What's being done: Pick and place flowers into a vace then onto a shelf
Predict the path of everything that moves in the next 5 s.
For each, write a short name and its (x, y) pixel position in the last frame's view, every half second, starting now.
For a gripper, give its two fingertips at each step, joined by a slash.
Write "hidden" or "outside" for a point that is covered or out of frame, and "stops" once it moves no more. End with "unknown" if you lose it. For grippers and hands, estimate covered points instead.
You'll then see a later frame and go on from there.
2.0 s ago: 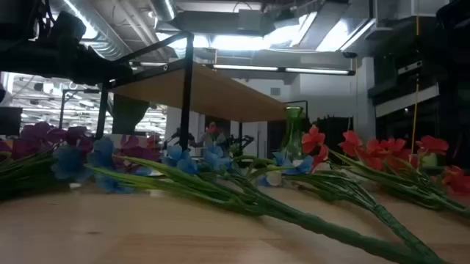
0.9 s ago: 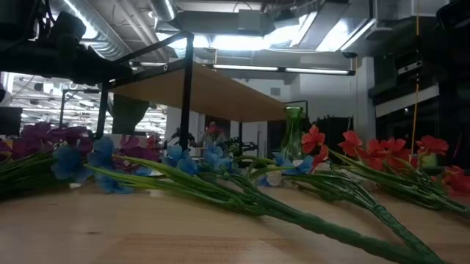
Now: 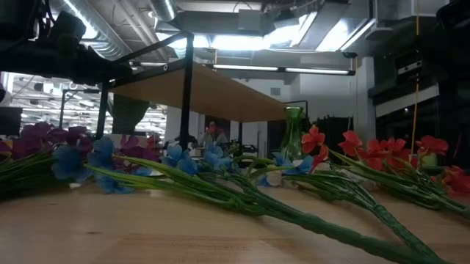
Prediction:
robot's left gripper: (131, 70)/(131, 70) (131, 70)/(131, 70) (131, 70)/(131, 70) (131, 70)/(131, 70) (131, 70)/(131, 70) (131, 70)/(131, 70) (132, 70)/(131, 70) (131, 70)/(131, 70) (131, 70)/(131, 70) (129, 45)/(128, 45) (121, 37)/(121, 37)

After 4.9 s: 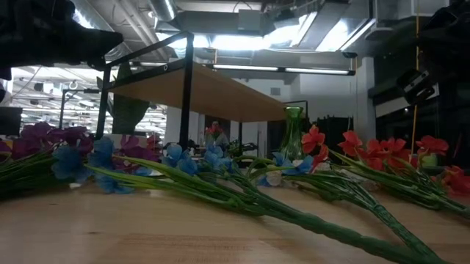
robot's right gripper: (415, 31)/(411, 35) (414, 32)/(410, 35) (409, 34)/(405, 37) (378, 37)/(377, 37) (356, 45)/(355, 45) (336, 39)/(336, 39) (325, 58)/(325, 58) (317, 62)/(316, 62) (329, 38)/(329, 38) (359, 34)/(359, 34) (370, 24)/(370, 24)

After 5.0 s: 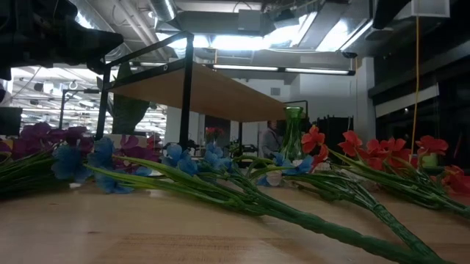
robot's left gripper: (121, 38)/(121, 37) (121, 38)/(121, 37) (120, 29)/(120, 29) (119, 28)/(119, 28) outside (138, 4)/(138, 4) (151, 6)/(151, 6) stops
robot's right gripper: (370, 24)/(370, 24) (355, 26)/(355, 27) (323, 20)/(324, 21) (319, 18)/(320, 19) (319, 18)/(320, 19) (330, 10)/(330, 11) (364, 3)/(364, 4) (363, 36)/(368, 46) (366, 83)/(385, 95) (388, 104)/(414, 110) (409, 159)/(438, 162)

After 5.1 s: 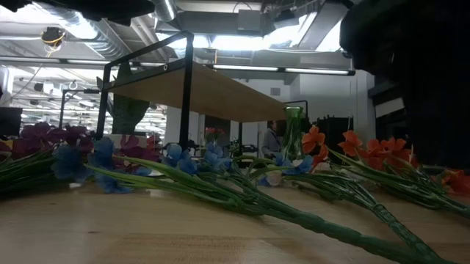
red flower bunch: (397, 169) (395, 168) (392, 167) (381, 165) (365, 157) (354, 122) (345, 70) (344, 42) (331, 32) (317, 22) (310, 15)
white flower bunch: (347, 194) (346, 194) (343, 193) (336, 193) (326, 193) (328, 189) (327, 180) (342, 189) stops
robot's right gripper: (410, 163)/(439, 166) (403, 194)/(435, 197) (394, 196)/(424, 197) (408, 195)/(417, 195) (400, 188)/(401, 188) (398, 131)/(399, 131) (395, 64)/(396, 64) (378, 34)/(379, 34) (370, 22)/(370, 22) (332, 37)/(332, 38) (309, 29)/(309, 30)

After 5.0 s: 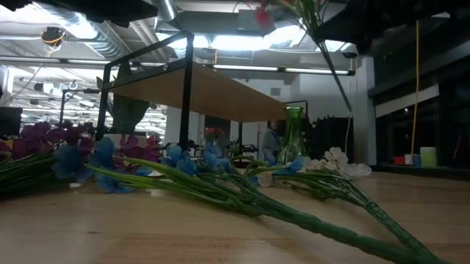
red flower bunch: (310, 15) (300, 9) (285, 15) (299, 15) (301, 15) (297, 21) (292, 35) (295, 45) (301, 51) (302, 55) (299, 61)
green glass vase: (294, 141) (294, 141) (294, 141) (294, 141) (294, 141) (294, 141) (294, 141) (295, 141) (301, 141) stops
robot's right gripper: (309, 29)/(309, 30) (297, 10)/(297, 10) (280, 22)/(280, 23) (297, 23)/(297, 23) (296, 22)/(296, 22) (292, 32)/(292, 32) (284, 51)/(284, 51) (289, 64)/(289, 64) (296, 70)/(296, 70) (295, 77)/(297, 79) (294, 88)/(298, 91)

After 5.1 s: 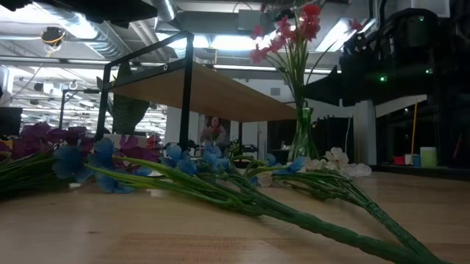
robot's right gripper: (295, 87)/(298, 90) (301, 81)/(304, 85) (316, 74)/(316, 80) (330, 82)/(330, 82) (364, 63)/(364, 63) (406, 39)/(406, 40) (366, 48)/(368, 50) (351, 117)/(372, 125) (331, 158)/(362, 163) (313, 172)/(344, 175) (312, 176)/(344, 180)

